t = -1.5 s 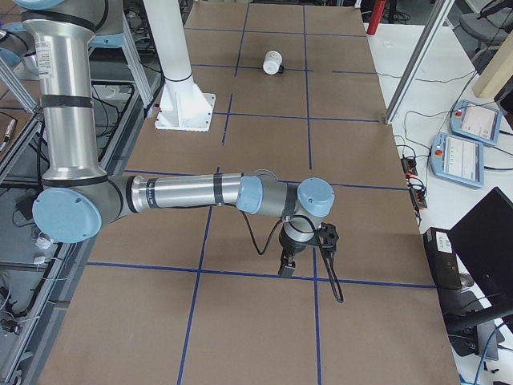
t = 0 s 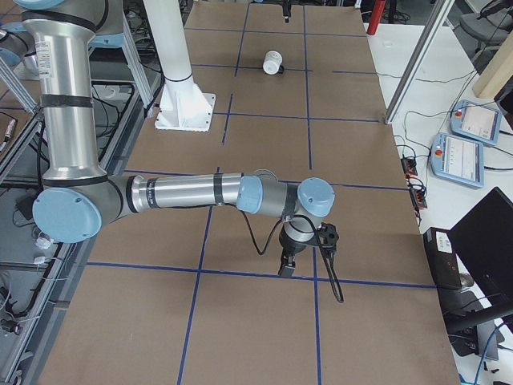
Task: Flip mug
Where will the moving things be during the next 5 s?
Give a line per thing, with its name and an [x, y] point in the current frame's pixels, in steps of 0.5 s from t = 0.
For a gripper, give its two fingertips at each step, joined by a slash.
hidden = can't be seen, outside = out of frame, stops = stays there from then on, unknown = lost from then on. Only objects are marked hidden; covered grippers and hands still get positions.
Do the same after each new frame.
white mug: [273, 63] [273, 63] [273, 63] [273, 63] [274, 63] [274, 63] [278, 67] [286, 78] [286, 89] [283, 101] [282, 106]
right gripper: [287, 22]/[287, 20] [274, 44]/[274, 42] [273, 50]/[273, 47] [273, 54]/[272, 51] [273, 56]/[273, 54] [274, 59]/[274, 56] [278, 65]/[278, 63] [290, 79]/[289, 76] [290, 93]/[290, 90] [287, 107]/[287, 104] [290, 101]/[290, 97]

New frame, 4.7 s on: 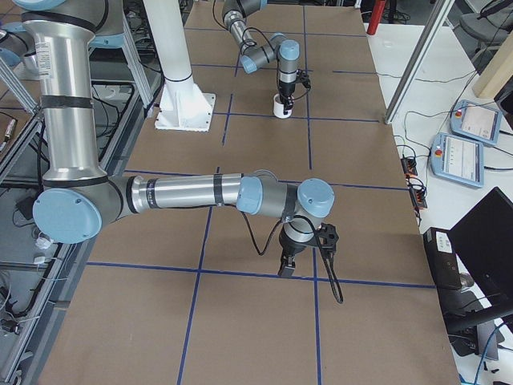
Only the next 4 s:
right gripper: [286, 113]/[286, 109] [293, 93]/[293, 90] [299, 68]/[299, 65] [304, 46]/[304, 43] outside outside outside outside outside

